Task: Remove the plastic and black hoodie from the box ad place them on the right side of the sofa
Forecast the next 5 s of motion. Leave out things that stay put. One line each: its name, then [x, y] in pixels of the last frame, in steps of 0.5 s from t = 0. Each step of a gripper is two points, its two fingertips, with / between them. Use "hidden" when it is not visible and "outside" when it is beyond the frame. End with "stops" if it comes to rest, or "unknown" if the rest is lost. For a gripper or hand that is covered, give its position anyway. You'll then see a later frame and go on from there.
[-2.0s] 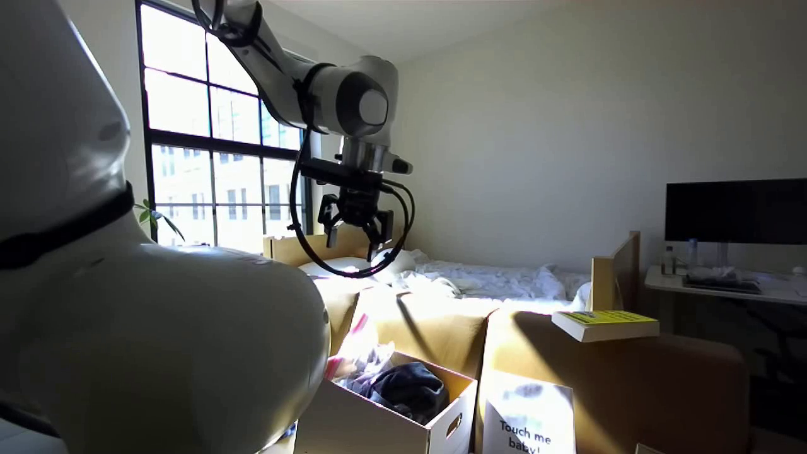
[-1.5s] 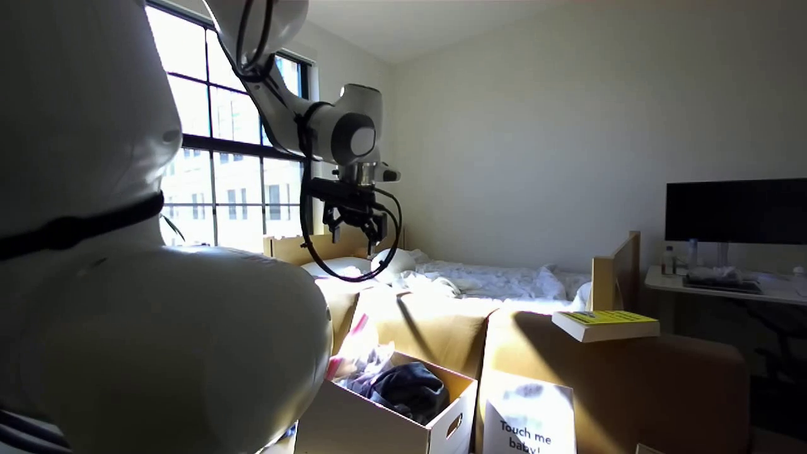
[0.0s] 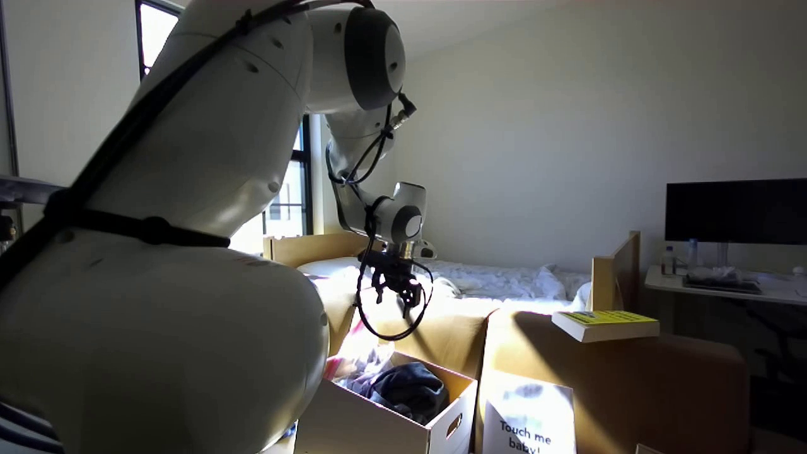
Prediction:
black hoodie: [403, 396] [403, 396] [403, 396] [404, 396] [405, 395] [406, 395] [409, 395] [408, 397] [405, 396] [401, 392] [389, 377]
clear and pink plastic bag: [357, 356] [357, 356] [357, 356] [357, 356] [357, 358] [357, 360] [371, 365] [378, 370] [372, 367] [362, 359] [353, 349]
gripper: [404, 317]/[380, 304] [425, 343]/[403, 334] [409, 378]/[384, 371] [389, 393]/[365, 383] [388, 398]/[366, 387] [396, 378]/[375, 368] [410, 380]/[391, 370] [419, 394]/[401, 384] [406, 397]/[396, 392] [386, 376]/[382, 375] [374, 338]/[371, 336]

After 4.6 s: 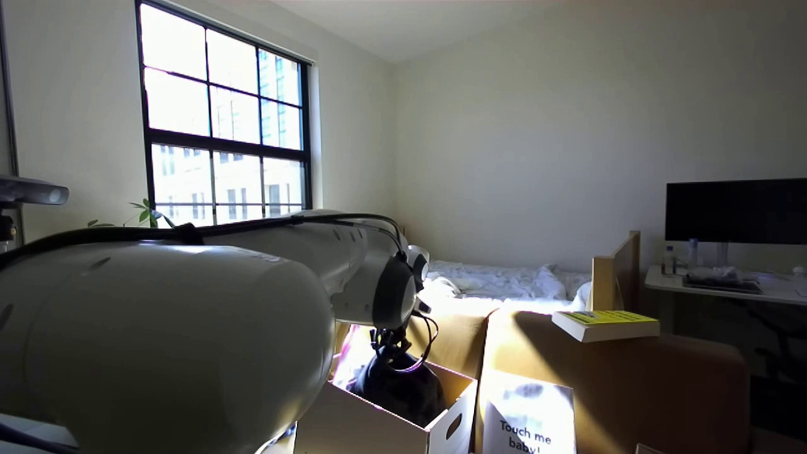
black hoodie: [400, 391] [388, 374] [382, 358] [386, 329] [376, 280] [412, 247] [481, 241] [534, 233] [567, 221] [610, 227] [627, 269]
clear and pink plastic bag: [359, 357] [353, 349] hidden [338, 266] [337, 209] [367, 174] [429, 167] [470, 155] hidden hidden [536, 166]
gripper: [384, 371]/[379, 370] [371, 328]/[367, 327] [360, 297]/[357, 297] [364, 249]/[362, 249] [367, 195]/[366, 195] [400, 151]/[399, 151] [467, 141]/[467, 140] [518, 120]/[517, 119] [550, 102]/[550, 100] [587, 88]/[586, 86] [604, 113]/[603, 112]

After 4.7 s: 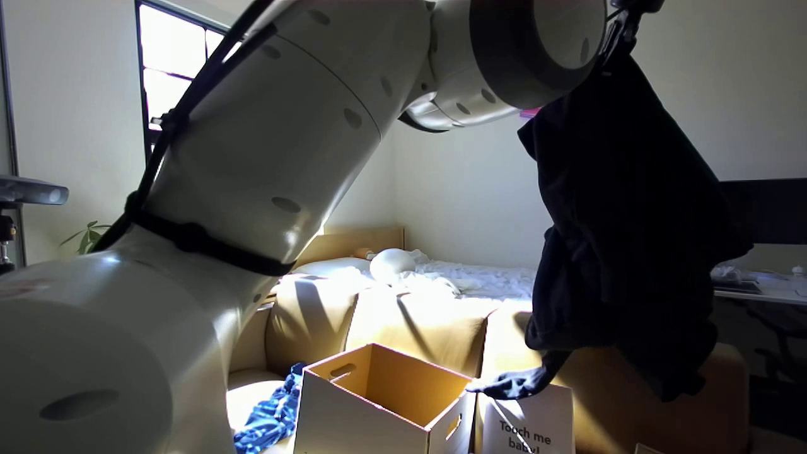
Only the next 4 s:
black hoodie: [632, 232] [623, 302] [558, 368] [513, 416] [514, 422] stops
clear and pink plastic bag: [545, 132] [528, 196] [484, 304] [453, 377] stops
gripper: [598, 90]/[598, 88] [581, 154]/[579, 153] [531, 252]/[528, 251] [516, 307]/[507, 297] [513, 302]/[494, 287] [471, 300]/[448, 294] [412, 330]/[395, 323] [420, 348]/[408, 334] [408, 345]/[393, 336]

